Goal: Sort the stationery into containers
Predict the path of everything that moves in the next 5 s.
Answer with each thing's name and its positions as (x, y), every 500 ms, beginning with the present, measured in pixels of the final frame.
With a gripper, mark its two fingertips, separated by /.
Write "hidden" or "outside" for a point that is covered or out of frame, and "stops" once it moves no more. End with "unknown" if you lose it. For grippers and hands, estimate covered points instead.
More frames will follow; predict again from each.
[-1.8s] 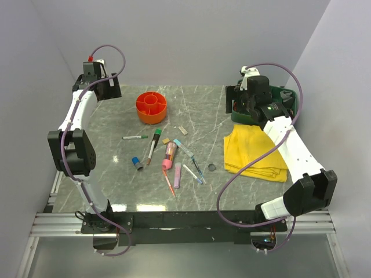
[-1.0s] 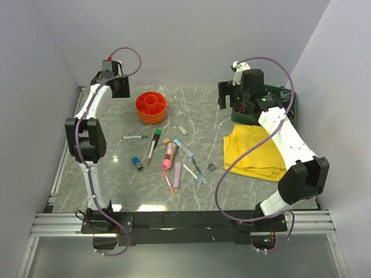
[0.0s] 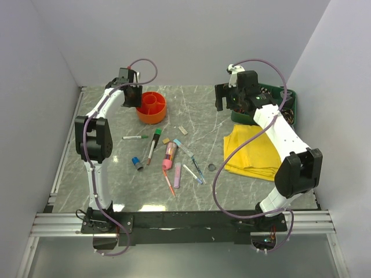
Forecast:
orange round organizer: (151, 108) (151, 113) (162, 110) (167, 110) stops
black highlighter with green cap: (156, 138) (156, 140) (156, 141) (156, 141) (156, 141) (156, 141) (156, 141) (156, 141) (157, 132) (160, 110) (160, 93)
white marker with brown cap: (151, 153) (151, 153) (150, 154) (150, 154) (150, 154) (150, 154) (150, 154) (150, 154) (147, 155) (144, 157) (143, 158)
robot's left gripper: (131, 107)/(140, 107) (137, 109)/(137, 109) (148, 104)/(148, 104) (155, 105)/(156, 105) (144, 103)/(158, 105) (147, 124)/(156, 127) (152, 129)/(162, 133) (153, 133)/(161, 137) (156, 135)/(160, 137) (163, 98)/(167, 100) (163, 87)/(166, 89)
robot's right gripper: (216, 104)/(234, 101) (216, 104)/(234, 101) (216, 108)/(234, 104) (218, 112)/(236, 108) (216, 115)/(233, 110) (212, 117)/(229, 111) (215, 124)/(232, 119) (215, 126)/(232, 120) (216, 126)/(233, 120) (216, 123)/(233, 117) (218, 122)/(235, 116)

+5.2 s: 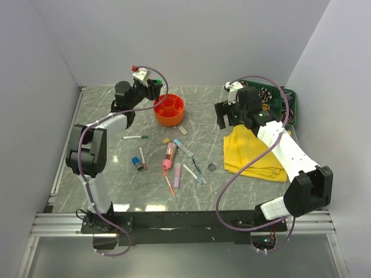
black highlighter with green cap: (159, 89) (160, 97) (160, 109) (161, 114) stops
light blue highlighter: (184, 148) (184, 148) (184, 148) (184, 148) (184, 148) (184, 148) (184, 148) (182, 147) (178, 131) (167, 133) (166, 129)
robot's left gripper: (159, 82)/(163, 85) (159, 90)/(163, 92) (154, 87)/(160, 90) (140, 87)/(149, 90) (118, 115)/(132, 117) (114, 116)/(129, 117) (116, 116)/(131, 118) (118, 117)/(133, 119) (141, 116)/(151, 120) (155, 121)/(158, 122) (155, 121)/(160, 123)
robot's right gripper: (218, 122)/(235, 115) (217, 119)/(234, 113) (214, 120)/(230, 114) (204, 125)/(217, 117) (182, 140)/(190, 132) (181, 146)/(187, 139) (181, 152)/(186, 146) (183, 151)/(185, 148) (178, 133)/(180, 130) (168, 136)/(170, 132) (168, 134)/(170, 129)

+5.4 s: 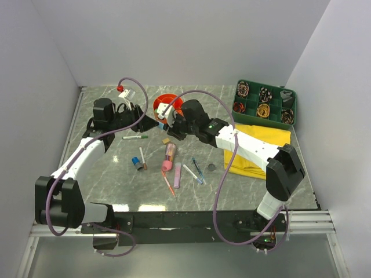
light blue highlighter: (164, 126) (159, 117) (154, 104) (152, 102) (153, 101) (158, 106) (158, 108) stops
robot's left gripper: (154, 121)/(159, 123) (157, 124)/(159, 125) (153, 102)/(156, 104) (148, 97)/(151, 99) (148, 96)/(151, 98) (154, 102)/(157, 104) (150, 96)/(160, 101) (136, 117)/(149, 123) (124, 123)/(139, 128) (107, 123)/(122, 123) (106, 126)/(121, 126)
robot's right gripper: (167, 133)/(169, 129) (166, 133)/(168, 129) (173, 135)/(177, 124) (188, 133)/(194, 123) (190, 137)/(196, 128) (191, 137)/(197, 128) (191, 137)/(197, 128) (185, 146)/(190, 136) (198, 169)/(190, 162) (183, 183)/(174, 180) (183, 182)/(175, 180)

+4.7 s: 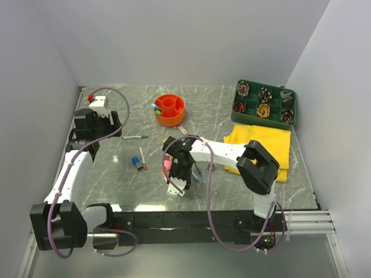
lilac highlighter: hidden hidden hidden hidden (154, 117) (152, 92) (151, 95) (152, 93) (156, 98) (157, 102) (161, 108)
robot's left gripper: (106, 125)/(121, 125) (105, 126)/(121, 126) (107, 127)/(121, 127) (109, 126)/(123, 126) (104, 121)/(116, 119) (103, 115)/(114, 113) (105, 119)/(117, 116) (105, 120)/(118, 117) (107, 120)/(119, 117) stops
robot's right gripper: (181, 182)/(173, 180) (183, 183)/(175, 181) (180, 185)/(175, 184) (168, 164)/(167, 163) (152, 122)/(152, 118) (145, 86)/(146, 83) (146, 91)/(147, 89) (147, 89)/(149, 86) (150, 92)/(152, 90) (151, 97)/(153, 94) (154, 105)/(158, 99)

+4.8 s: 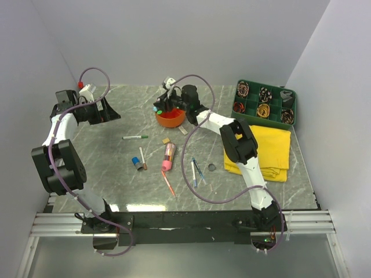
white marker with green cap: (135, 137) (135, 137) (135, 137) (135, 137) (135, 137) (135, 137) (135, 137) (135, 136) (151, 94) (160, 89) (167, 89)
robot's left gripper: (108, 119)/(120, 116) (107, 114)/(120, 112) (131, 116)/(144, 125) (132, 131)/(138, 144) (138, 130)/(140, 139) (143, 131)/(144, 137) (144, 134)/(145, 139) (144, 138)/(144, 138) (161, 90)/(161, 90) (170, 80)/(170, 80) (171, 83)/(171, 83)
robot's right gripper: (153, 104)/(156, 100) (154, 95)/(159, 88) (177, 112)/(183, 103) (190, 143)/(195, 135) (191, 140)/(197, 132) (193, 139)/(198, 130) (193, 140)/(198, 131) (192, 138)/(197, 130) (190, 131)/(196, 124) stops

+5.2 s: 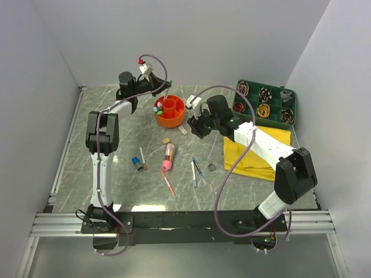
white marker with green cap: (168, 92) (173, 102) stops
white marker with brown cap: (143, 158) (143, 158) (143, 158) (143, 158) (143, 158) (143, 158) (143, 158) (146, 156) (147, 149) (149, 119) (171, 89)
robot's left gripper: (171, 85)/(171, 85) (166, 93)/(169, 98) (154, 78)/(159, 88) (144, 132)/(141, 145) (148, 151)/(142, 158) (148, 154)/(142, 160) (147, 156)/(143, 160) (149, 156)/(146, 159) (151, 156)/(151, 156) (153, 127)/(153, 127) (173, 90)/(173, 90)
robot's right gripper: (192, 132)/(198, 124) (192, 133)/(197, 125) (192, 131)/(197, 124) (195, 136)/(200, 128) (200, 141)/(205, 133) (203, 143)/(208, 134) (204, 142)/(210, 134) (205, 141)/(211, 133) (204, 141)/(210, 133) (200, 132)/(206, 125) (198, 129)/(204, 122)

